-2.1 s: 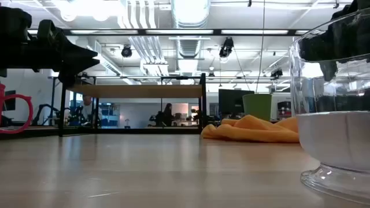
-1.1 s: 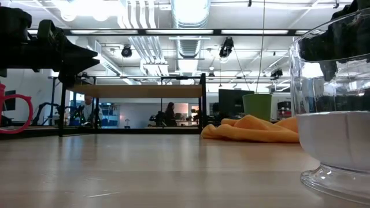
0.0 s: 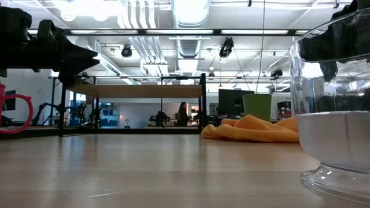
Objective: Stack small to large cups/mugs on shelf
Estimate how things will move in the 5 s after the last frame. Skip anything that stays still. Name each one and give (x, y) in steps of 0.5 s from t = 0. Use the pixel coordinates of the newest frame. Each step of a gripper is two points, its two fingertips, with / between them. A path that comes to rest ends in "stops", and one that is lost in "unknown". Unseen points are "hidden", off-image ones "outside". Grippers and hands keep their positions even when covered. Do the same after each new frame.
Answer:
green cup: (257, 114) (257, 114) (257, 114) (257, 114) (257, 114) (257, 114) (257, 114) (257, 114) (257, 114) (257, 114) (249, 100)
robot's left gripper: (97, 63)/(95, 58) (91, 27)/(88, 20) outside outside outside outside outside outside outside outside outside
robot's right gripper: (292, 48)/(291, 53) (296, 12)/(294, 18) outside outside (258, 7)/(259, 10) (266, 41)/(267, 41) (260, 67)/(260, 66) (260, 85)/(259, 83) (265, 93)/(264, 92) (258, 96)/(257, 96) (256, 98)/(256, 98)

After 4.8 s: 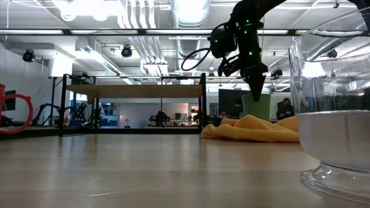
green cup: (256, 114) (239, 79) (212, 68) (190, 58) (182, 53) (179, 52) (179, 55) (180, 58) (180, 60) (185, 64) (188, 67)
robot's left gripper: outside outside outside (138, 5)/(139, 0) (151, 36)/(151, 33) (157, 50)/(157, 49) (164, 63)/(164, 63) (166, 66)/(166, 66) (167, 66)/(167, 66) (167, 66)/(167, 66) (165, 57)/(165, 57)
robot's right gripper: (256, 102)/(256, 102) (239, 61)/(239, 61) (206, 34)/(206, 34) (195, 49)/(195, 49) (190, 43)/(190, 43) (182, 39)/(182, 39) (179, 39)/(179, 39) (176, 46)/(176, 46) (175, 45)/(175, 45) (175, 46)/(175, 46) (181, 52)/(181, 52)

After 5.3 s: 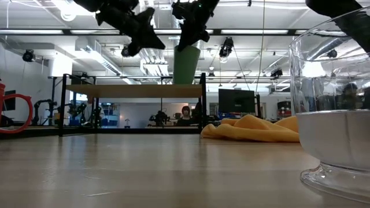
green cup: (186, 66) (182, 65) (180, 65) stops
robot's left gripper: (161, 43)/(161, 43) (153, 21)/(153, 21) (149, 12)/(149, 12) (144, 10)/(144, 10) (130, 2)/(130, 2) outside (84, 14)/(84, 14) (37, 9)/(37, 9) (60, 34)/(60, 34) (55, 34)/(55, 34) (4, 46)/(4, 46)
robot's right gripper: (180, 51)/(180, 51) (175, 48)/(176, 49) (171, 43)/(172, 44) (170, 31)/(172, 33) outside (180, 16)/(182, 20) (190, 42)/(192, 45) (185, 41)/(187, 44) stops

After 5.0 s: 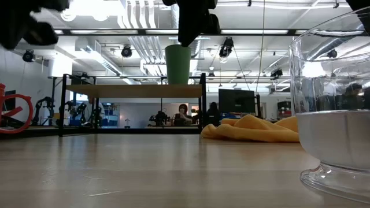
red mug: (5, 112) (5, 112) (5, 112) (8, 112) (8, 112) (17, 93) (32, 63) (102, 41) (133, 52) (136, 67) (136, 69)
robot's left gripper: (4, 46)/(4, 46) outside outside (12, 76)/(4, 71) (12, 85)/(3, 83) (2, 98)/outside (36, 55)/(36, 55) (105, 31)/(105, 31) (126, 43)/(126, 43) (129, 59)/(129, 59) (128, 61)/(128, 61)
robot's right gripper: (183, 43)/(185, 46) (183, 44)/(186, 47) (183, 44)/(185, 47) (182, 44)/(184, 47) (181, 43)/(183, 46) (180, 43)/(183, 46) (178, 43)/(180, 46) (163, 36)/(165, 40) stops

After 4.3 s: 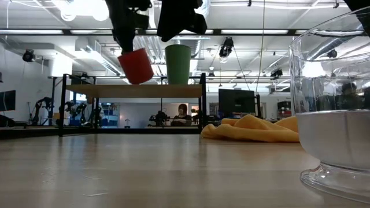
robot's left gripper: (131, 57)/(131, 57) (127, 61)/(127, 61) (134, 60)/(134, 60) (135, 55)/(135, 55) (128, 27)/(129, 26) (118, 12)/(118, 10) (116, 13)/(116, 12) (113, 15)/(113, 14) stops
robot's right gripper: (162, 36)/(164, 40) (162, 37)/(165, 40) (162, 37)/(165, 40) (169, 37)/(171, 41) outside/(238, 5) outside outside outside outside (367, 31)/outside outside

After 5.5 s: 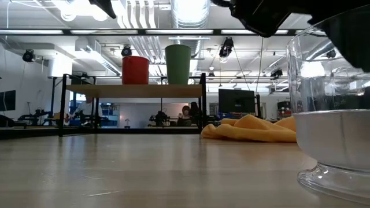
clear footed glass cup: (338, 107) (276, 65) (185, 34) (158, 8) (145, 2) (144, 1) (146, 3) (148, 4) (148, 5) (145, 4) (145, 5)
robot's left gripper: (113, 16)/(113, 15) (113, 16)/(113, 15) (109, 16)/(109, 15) outside outside outside outside outside outside outside outside
robot's right gripper: (366, 66)/outside (298, 58)/(298, 58) (209, 33)/(209, 33) (172, 8)/(172, 8) outside outside (160, 4)/(160, 4) (160, 5)/(160, 5) (162, 7)/(162, 7) (159, 5)/(159, 5) (158, 5)/(158, 5)

